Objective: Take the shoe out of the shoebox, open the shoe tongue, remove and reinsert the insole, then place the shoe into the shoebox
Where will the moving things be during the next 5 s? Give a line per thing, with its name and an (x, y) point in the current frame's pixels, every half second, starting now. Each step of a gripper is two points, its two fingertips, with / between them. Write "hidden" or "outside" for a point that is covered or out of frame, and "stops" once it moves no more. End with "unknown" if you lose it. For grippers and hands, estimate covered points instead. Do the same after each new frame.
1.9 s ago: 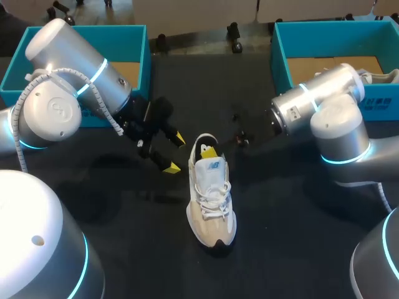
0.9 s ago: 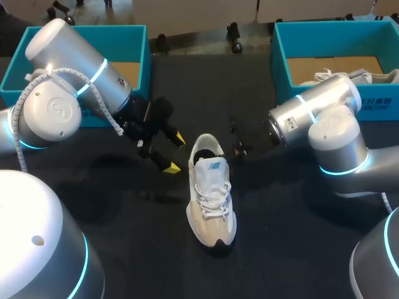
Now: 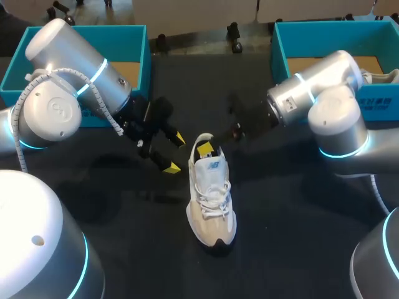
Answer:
robot's left gripper: (181, 147)/(177, 170) (181, 147)/(177, 170) (181, 145)/(177, 169) (176, 142)/(170, 166) (168, 124)/(159, 147) (153, 113)/(142, 136) (141, 104)/(127, 127) (137, 100)/(124, 123) stops
robot's right gripper: (199, 152)/(201, 150) (199, 143)/(201, 140) (202, 132)/(203, 131) (213, 139)/(213, 139) (214, 142)/(214, 142) (215, 140)/(215, 140) (206, 138)/(206, 138) (210, 144)/(210, 144) (209, 147)/(209, 147) (210, 147)/(210, 147) (210, 156)/(210, 156)

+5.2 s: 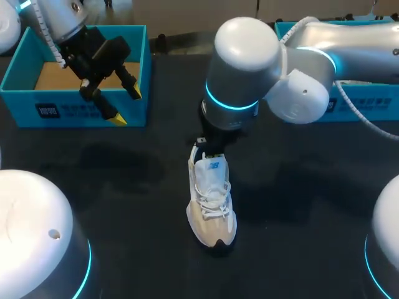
robot's right gripper: (210, 157)/(210, 157) (213, 163)/(213, 163) (211, 168)/(211, 168) (212, 173)/(212, 173) (215, 160)/(215, 160) (210, 164)/(210, 164) (208, 160)/(208, 160) (209, 167)/(209, 167) (207, 168)/(207, 168) (210, 168)/(210, 168) (210, 173)/(211, 172)

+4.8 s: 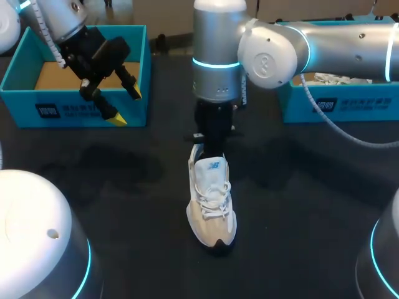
robot's right gripper: (212, 173)/(212, 173) (203, 174)/(218, 173) (196, 177)/(228, 174) (190, 173)/(225, 170) (186, 179)/(220, 176) (206, 179)/(216, 178) (209, 177)/(213, 176) (208, 176)/(216, 175) (211, 173)/(220, 172) (207, 158)/(220, 154) (208, 152)/(228, 134)

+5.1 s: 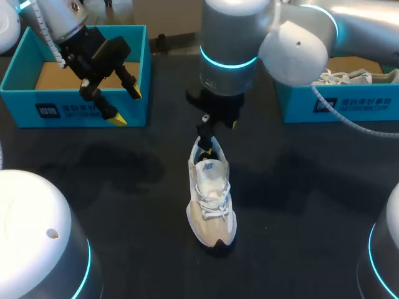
white and beige sneaker: (211, 193) (211, 193) (211, 193) (211, 193) (211, 193) (211, 193) (211, 193) (208, 191) (209, 179) (226, 156) (240, 134)
robot's right gripper: (208, 151)/(228, 129) (204, 149)/(221, 123) (205, 145)/(218, 118) (208, 147)/(213, 120) (208, 149)/(211, 122) (208, 151)/(209, 126) (206, 157)/(206, 135) (207, 152)/(207, 147) (209, 144)/(209, 140) (223, 121)/(222, 118) (240, 90)/(239, 86)

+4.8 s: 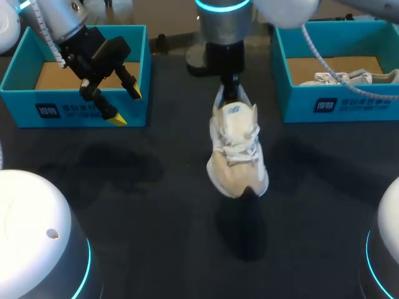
white and beige sneaker: (236, 142) (246, 122) (251, 113) (251, 113) (275, 100) (301, 86) (330, 73) (362, 61) (382, 46) (391, 37) (381, 36)
robot's right gripper: (231, 103)/(231, 99) (241, 74)/(240, 70) (241, 72)/(241, 68) (242, 72)/(241, 68) (256, 60)/(255, 56) (280, 48)/(279, 44) (308, 37)/(306, 34) (336, 26)/(335, 22) (359, 11)/(358, 8) (371, 7)/(370, 4) (384, 5)/(384, 1)

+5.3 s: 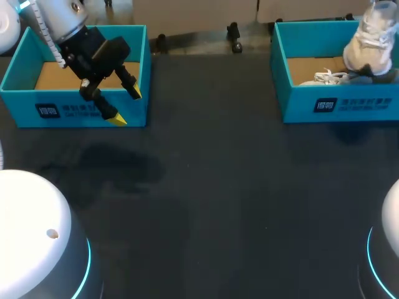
white and beige sneaker: (373, 36) (355, 28) (352, 24) (349, 20) (345, 16) (345, 23) (345, 29) (345, 34) (344, 37) (343, 40) (340, 45)
robot's right gripper: (389, 4)/(390, 1) (393, 3)/(396, 1) (396, 2)/outside (398, 2)/outside outside (398, 11)/outside (396, 22)/outside (394, 28)/(398, 26) (392, 29)/(397, 28) (390, 33)/(394, 32) (386, 39)/(391, 38)

